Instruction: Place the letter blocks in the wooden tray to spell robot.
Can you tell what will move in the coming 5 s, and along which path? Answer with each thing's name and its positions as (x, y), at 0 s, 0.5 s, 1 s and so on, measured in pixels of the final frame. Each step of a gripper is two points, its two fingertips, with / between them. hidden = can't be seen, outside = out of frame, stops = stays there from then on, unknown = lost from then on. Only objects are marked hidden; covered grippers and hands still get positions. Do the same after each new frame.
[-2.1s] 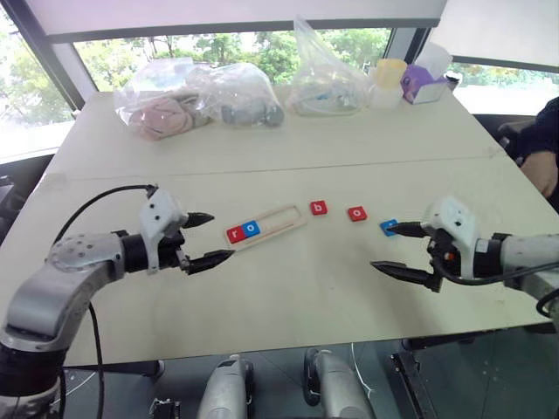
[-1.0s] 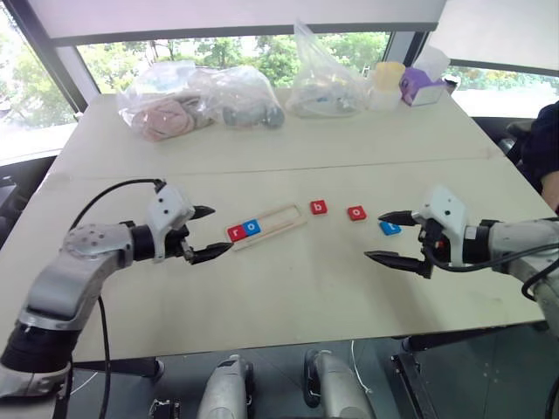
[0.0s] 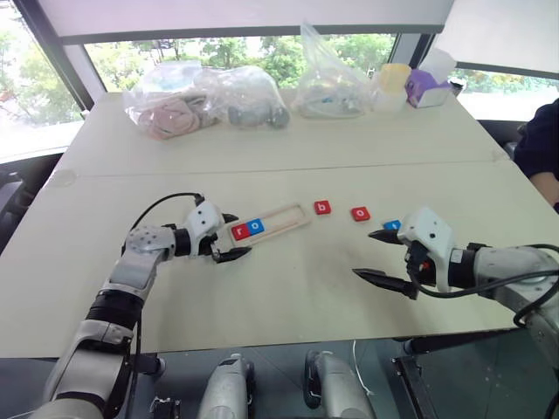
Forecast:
wooden tray: (269, 225) (272, 230) (274, 235) (295, 267) (300, 279) (300, 279) (301, 279) (296, 278) stops
red letter r block: (240, 232) (242, 236) (244, 241) (260, 266) (265, 278) (266, 278) (266, 278) (263, 276) (260, 277) stops
blue letter o block: (255, 227) (258, 231) (261, 236) (279, 265) (284, 277) (284, 277) (286, 277) (282, 275) (280, 276) stops
red letter b block: (322, 207) (323, 208) (322, 208) (323, 209) (322, 209) (323, 208) (324, 208) (320, 207) (316, 207) (315, 207) (330, 220)
left gripper: (239, 218)/(252, 248) (244, 222)/(254, 251) (247, 228)/(256, 256) (265, 253)/(269, 286) (270, 263)/(274, 299) (270, 261)/(275, 301) (271, 258)/(278, 298) (272, 240)/(278, 285) (240, 229)/(252, 274) (234, 226)/(249, 271) (233, 226)/(248, 271)
right gripper: (368, 235)/(352, 270) (367, 234)/(352, 269) (367, 232)/(351, 267) (366, 233)/(351, 268) (364, 235)/(349, 270) (360, 237)/(345, 273) (359, 237)/(345, 273) (351, 224)/(335, 260) (322, 197)/(303, 218) (308, 197)/(302, 212) (324, 211)/(320, 223)

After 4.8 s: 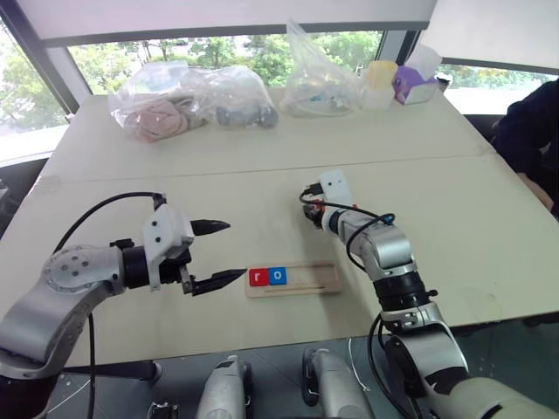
red letter b block: (314, 206) (353, 240) (376, 266) (376, 272) (378, 275) (379, 275) (359, 262) (326, 265) (303, 274) stops
left gripper: (231, 225)/(247, 270) (236, 226)/(249, 272) (239, 225)/(251, 270) (241, 224)/(252, 270) (243, 222)/(255, 267) (244, 222)/(255, 268) (242, 224)/(253, 270) (242, 228)/(253, 274) (243, 233)/(254, 280) stops
right gripper: (307, 197)/(305, 209) (350, 233)/(343, 242) (377, 259)/(364, 271) (379, 259)/(355, 284) (380, 250)/(372, 286) (377, 258)/(375, 293) (356, 250)/(355, 276) (324, 254)/(324, 276) (300, 264)/(300, 285) (296, 259)/(298, 294) (297, 227)/(292, 265)

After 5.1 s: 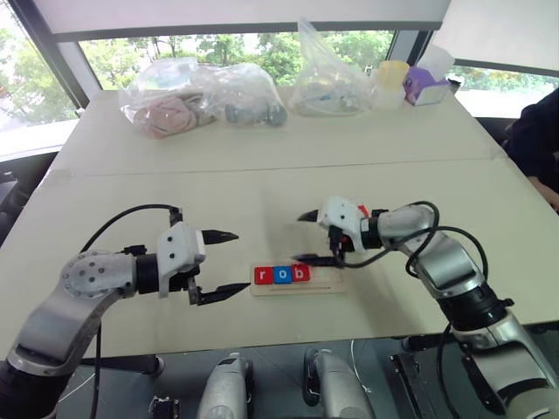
red letter o block: (359, 212) (360, 213) hidden (355, 213) (362, 234) (369, 256) (373, 267) (374, 268) (374, 268) (373, 268) (358, 260)
left gripper: (239, 237)/(251, 284) (241, 235)/(252, 282) (243, 237)/(255, 283) (247, 234)/(258, 281) (249, 233)/(259, 280) stops
right gripper: (297, 219)/(291, 258) (304, 220)/(297, 256) (317, 204)/(305, 236) (354, 202)/(339, 217) (362, 224)/(349, 238) (370, 245)/(359, 259) (374, 256)/(364, 271) (373, 253)/(370, 276) (372, 249)/(376, 282) (368, 251)/(374, 285) (354, 249)/(357, 272)

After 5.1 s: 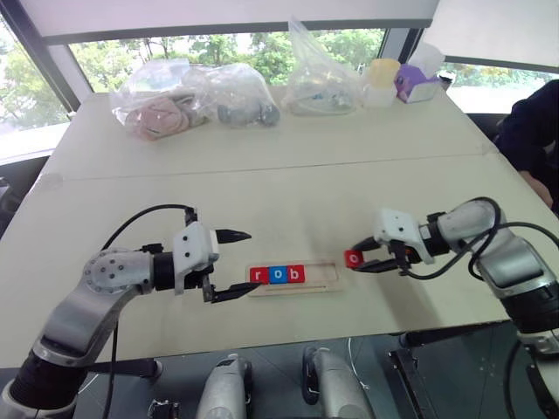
red letter o block: (354, 258) (318, 263) (317, 273) (315, 274) stops
left gripper: (252, 237)/(263, 283) (253, 237)/(263, 284) (245, 245)/(254, 293) (247, 244)/(256, 292) (250, 241)/(259, 288) (251, 239)/(260, 286) stops
right gripper: (351, 249)/(353, 269) (315, 253)/(317, 274) (315, 263)/(316, 284) (313, 263)/(313, 284) (313, 263)/(313, 283) (315, 252)/(315, 280) (318, 242)/(318, 278) (316, 248)/(317, 285) (316, 244)/(315, 281) (326, 237)/(322, 271) (327, 234)/(323, 267)

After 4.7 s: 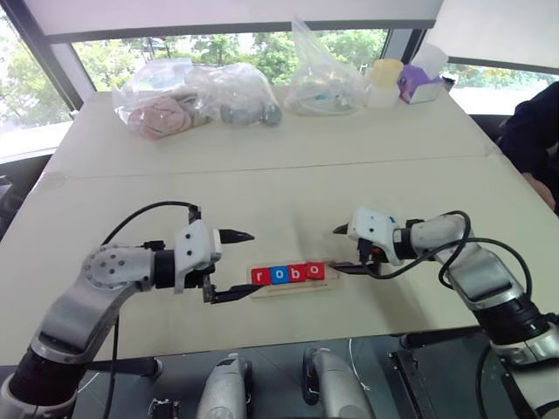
blue letter t block: (388, 225) (388, 225) (387, 225) (387, 224) (387, 224) (390, 233) (380, 255) (376, 267) stops
right gripper: (332, 232)/(328, 265) (324, 236)/(320, 269) (350, 209)/(338, 241) (373, 203)/(356, 228) (389, 207)/(369, 224) (386, 220)/(375, 233) (377, 241)/(367, 254) (371, 250)/(354, 266) (377, 252)/(366, 284) (376, 253)/(377, 292) (371, 254)/(375, 285)

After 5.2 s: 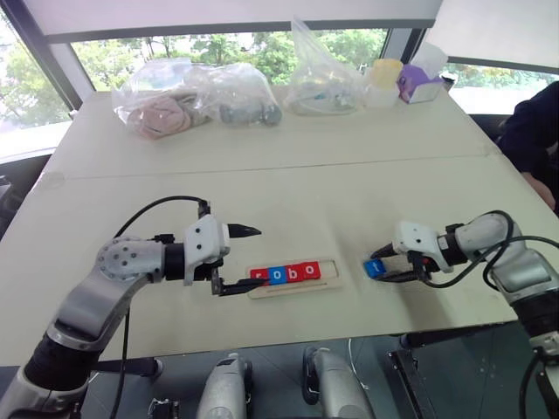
blue letter t block: (375, 268) (344, 260) (333, 270) stops
right gripper: (370, 257)/(374, 278) (342, 251)/(344, 271) (332, 260)/(335, 280) (330, 259)/(333, 279) (324, 251)/(326, 275) (314, 238)/(317, 270) (304, 225)/(307, 265) (304, 228)/(305, 268) (306, 230)/(306, 270) (334, 206)/(322, 241) (348, 221)/(336, 257)

